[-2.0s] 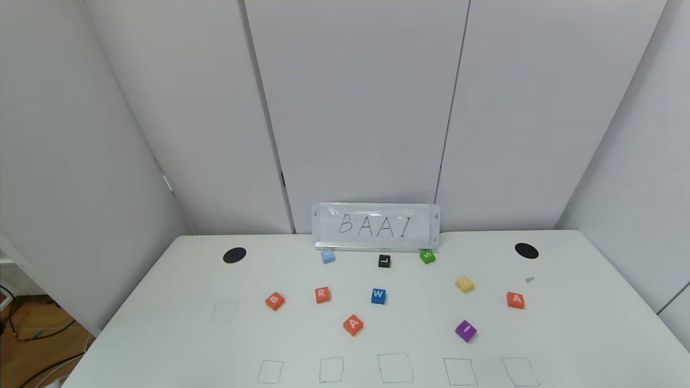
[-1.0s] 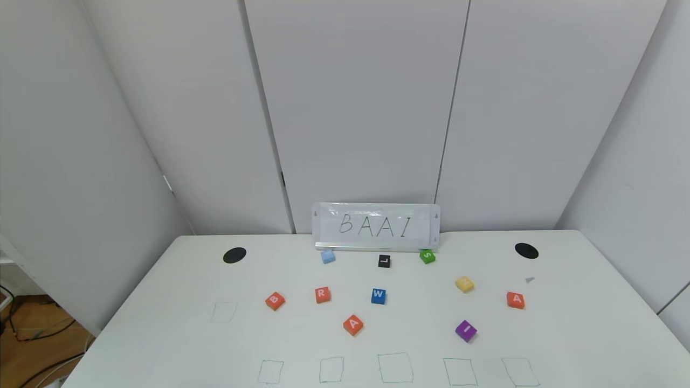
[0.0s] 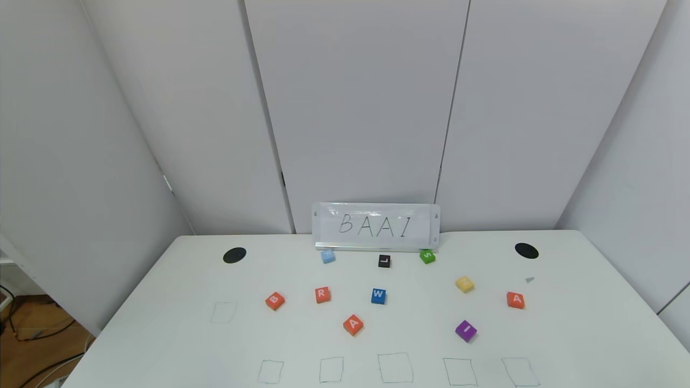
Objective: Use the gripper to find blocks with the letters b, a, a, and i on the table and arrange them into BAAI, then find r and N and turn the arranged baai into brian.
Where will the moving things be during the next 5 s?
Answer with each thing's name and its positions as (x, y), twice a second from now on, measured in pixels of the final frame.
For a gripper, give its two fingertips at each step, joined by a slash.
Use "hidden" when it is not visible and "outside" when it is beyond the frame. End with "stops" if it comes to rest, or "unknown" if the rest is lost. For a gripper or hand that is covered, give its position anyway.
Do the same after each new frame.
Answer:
robot's left gripper: outside outside outside outside outside outside (55, 178)/(135, 179) (139, 205)/(202, 206) (167, 223)/(224, 225) (199, 245)/(253, 248) (208, 282)/(262, 282)
robot's right gripper: outside outside outside outside outside outside (682, 164)/outside (594, 187)/(657, 194) (536, 221)/(591, 226) (523, 229)/(576, 233) (522, 229)/(574, 234)

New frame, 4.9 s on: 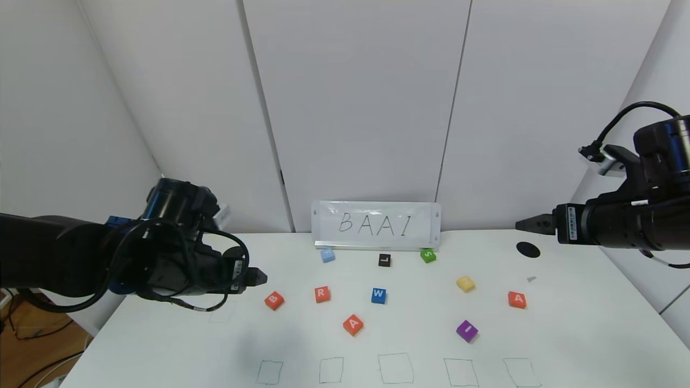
robot's left gripper: (209, 279)/(262, 280) (218, 293)/(273, 283) (252, 297)/(300, 275) (249, 300)/(293, 275) (248, 313)/(290, 284) (251, 317)/(291, 288) (251, 319)/(290, 290) (251, 320)/(290, 291) (248, 322)/(287, 293) (248, 323)/(287, 294) (261, 317)/(278, 303)

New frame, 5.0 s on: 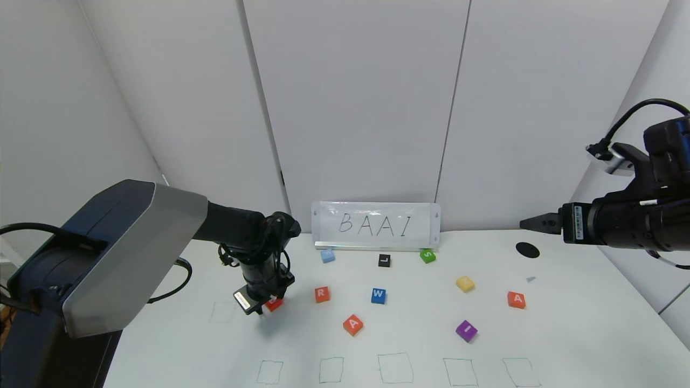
red letter B block: (274, 302) (273, 303) (276, 305) (273, 302) (275, 317) hidden hidden hidden hidden hidden hidden
robot's left gripper: (261, 317)/(278, 303) (267, 313)/(278, 305) (269, 311)/(281, 303) (264, 308)/(277, 300) (267, 325)/(281, 319) (254, 358)/(270, 355) (252, 373)/(268, 372) (254, 379)/(269, 379) stops

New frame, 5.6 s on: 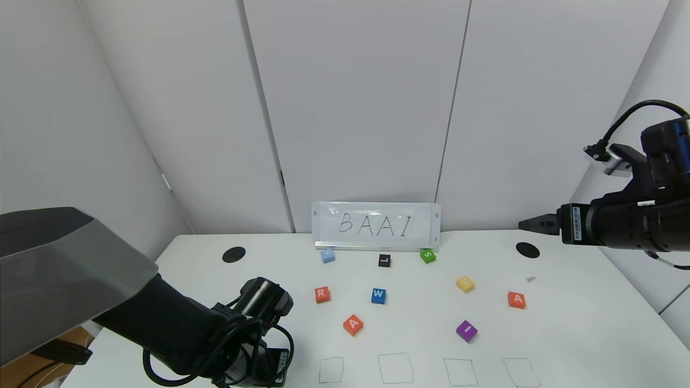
robot's left gripper: (258, 380)/(273, 380) (249, 379)/(283, 380) (245, 376)/(290, 377) (241, 368)/(292, 369) (226, 363)/(283, 362) (235, 340)/(296, 343) (281, 325)/(340, 329) (308, 322)/(364, 317) (311, 317)/(363, 298) (318, 328)/(364, 301) (321, 334)/(364, 306)

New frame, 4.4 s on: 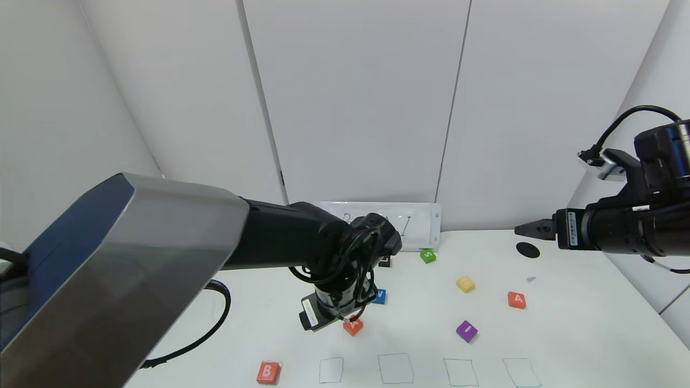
red letter A block: (354, 324) (354, 324) (354, 324) (354, 324) (354, 325) (353, 326) (352, 327) (350, 332) (342, 336) (329, 345) hidden
robot's left gripper: (317, 327)/(364, 301) (320, 332)/(364, 303) (322, 341)/(364, 313) (325, 342)/(366, 315) (325, 343)/(365, 317) (323, 345)/(363, 318) (333, 339)/(354, 326) (341, 338)/(353, 331) (338, 338)/(350, 330) (318, 349)/(332, 343) (307, 365)/(322, 361)

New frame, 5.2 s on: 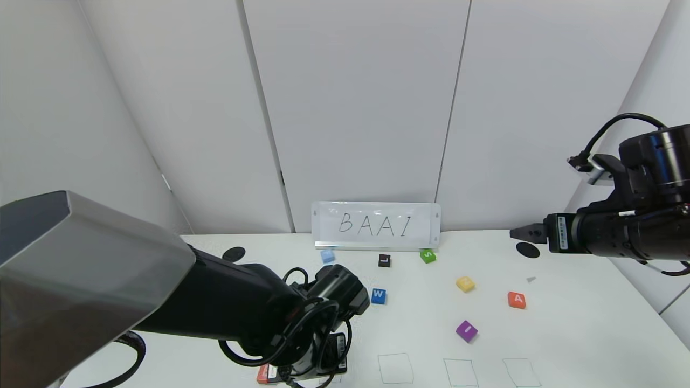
robot's left gripper: (308, 371)/(324, 369) (318, 371)/(334, 371) (322, 371)/(337, 372) (323, 374)/(337, 375) (322, 374)/(336, 375) (321, 375)/(335, 375) (323, 372)/(337, 372) (323, 372)/(337, 373) (315, 373)/(344, 375) (308, 372)/(351, 374) (305, 373)/(353, 375)

